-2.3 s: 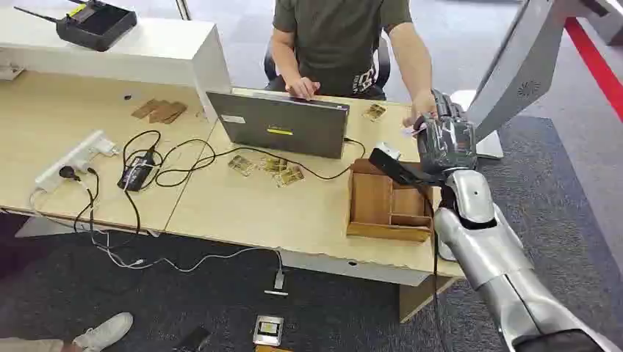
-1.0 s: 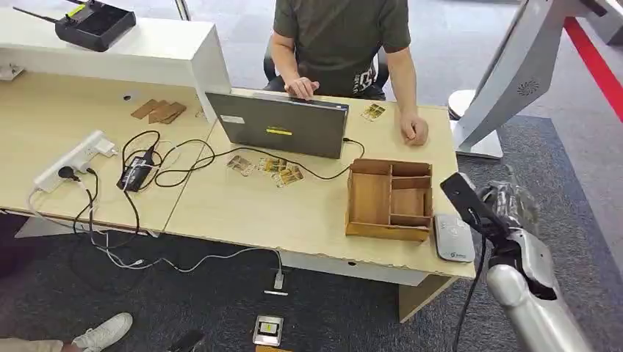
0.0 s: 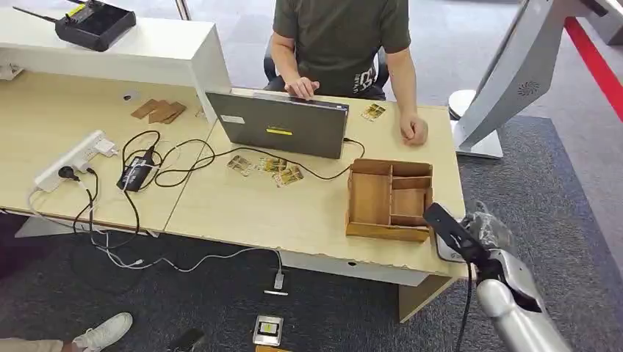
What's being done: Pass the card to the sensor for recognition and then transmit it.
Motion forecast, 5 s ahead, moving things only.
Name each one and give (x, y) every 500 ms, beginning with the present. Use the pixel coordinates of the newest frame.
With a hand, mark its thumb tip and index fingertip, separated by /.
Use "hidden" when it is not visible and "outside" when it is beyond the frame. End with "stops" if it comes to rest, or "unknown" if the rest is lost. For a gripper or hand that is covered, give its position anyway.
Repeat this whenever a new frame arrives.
white card: hidden hidden hidden (420, 160) (415, 150) (410, 131) (404, 111) (398, 102) (389, 110) (384, 116) (383, 117)
robot hand: (456, 231)/(466, 220) (456, 217)/(467, 204) (456, 203)/(467, 189) (438, 169)/(449, 152) (429, 151)/(443, 134) (427, 163)/(444, 131) (425, 181)/(444, 130) (418, 201)/(437, 139) (400, 224)/(417, 163) (392, 237)/(404, 180) (392, 239)/(401, 184)
human hand on the right: (406, 134)/(413, 141) (406, 134)/(413, 141) (406, 134)/(413, 141) (405, 133)/(410, 142) (402, 115)/(397, 137) (399, 107)/(397, 125) (397, 101)/(399, 112) (391, 99)/(397, 108) (380, 102)/(387, 116) (373, 110)/(378, 126) (370, 115)/(375, 130)

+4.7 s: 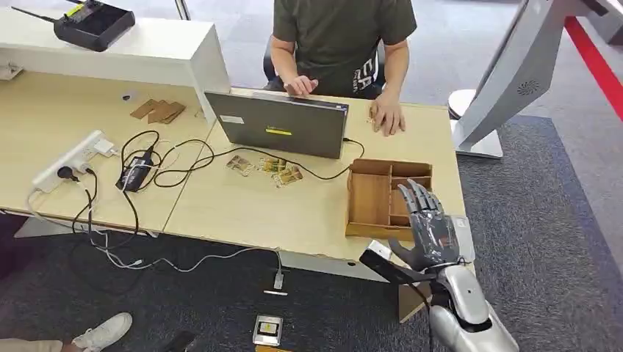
yellow-brown printed card: (410, 228) (410, 228) (410, 228) (410, 228) (410, 227) (409, 225) (409, 224) (413, 213) (399, 186) (388, 168) (380, 152)
robot hand: (391, 240)/(400, 185) (393, 239)/(402, 185) (396, 239)/(404, 189) (399, 240)/(410, 190) (404, 239)/(415, 194) (407, 234)/(414, 210) (407, 230)/(412, 214) (413, 217)/(416, 199) (404, 191)/(400, 176) (394, 174)/(389, 161) (384, 162)/(381, 149)

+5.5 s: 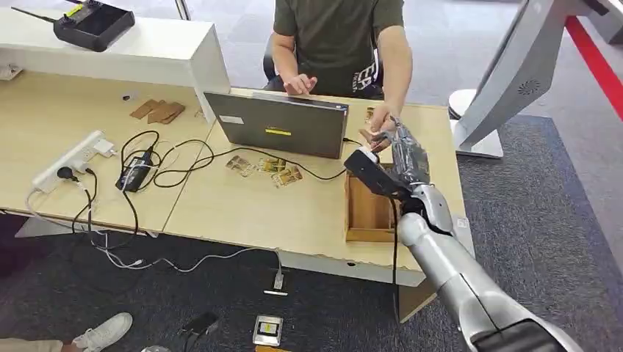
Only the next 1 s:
yellow-brown printed card: (371, 137) (392, 88) (384, 105)
robot hand: (375, 149)/(374, 137) (429, 147)/(452, 110) (497, 223)/(540, 207)
human hand on the right: (373, 129)/(380, 135) (394, 81)/(396, 92) (380, 102)/(386, 107)

